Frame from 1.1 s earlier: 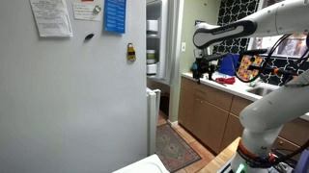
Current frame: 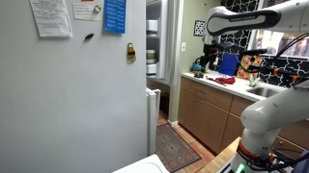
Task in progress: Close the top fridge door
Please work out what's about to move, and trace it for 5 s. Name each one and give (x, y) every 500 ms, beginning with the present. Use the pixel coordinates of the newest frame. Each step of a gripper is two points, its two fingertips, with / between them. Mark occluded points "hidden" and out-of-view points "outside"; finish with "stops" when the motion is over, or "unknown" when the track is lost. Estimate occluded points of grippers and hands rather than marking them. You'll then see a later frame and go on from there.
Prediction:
gripper: (210, 69)/(203, 72) (209, 67)/(203, 70) (204, 63)/(202, 65) (199, 57)/(201, 58) (195, 51)/(201, 52) (196, 45)/(202, 45) (197, 45)/(202, 44) (192, 38)/(198, 38) (185, 37)/(191, 38) (180, 38)/(186, 39) (177, 40)/(184, 41)

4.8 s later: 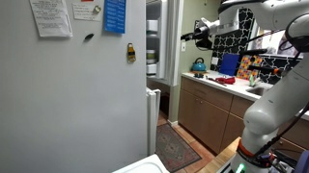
white upper fridge door: (163, 39) (163, 39) (163, 40) (162, 40) (159, 41) (156, 42) (154, 43) stops
gripper: (179, 40)/(185, 40) (175, 42)/(181, 42) (173, 42)/(179, 43) (171, 43)/(178, 43) (165, 43)/(173, 43) (158, 45)/(167, 43) (151, 45)/(160, 42) (152, 44)/(161, 42) (172, 41)/(180, 40) (188, 41)/(193, 40) (194, 40)/(201, 38)

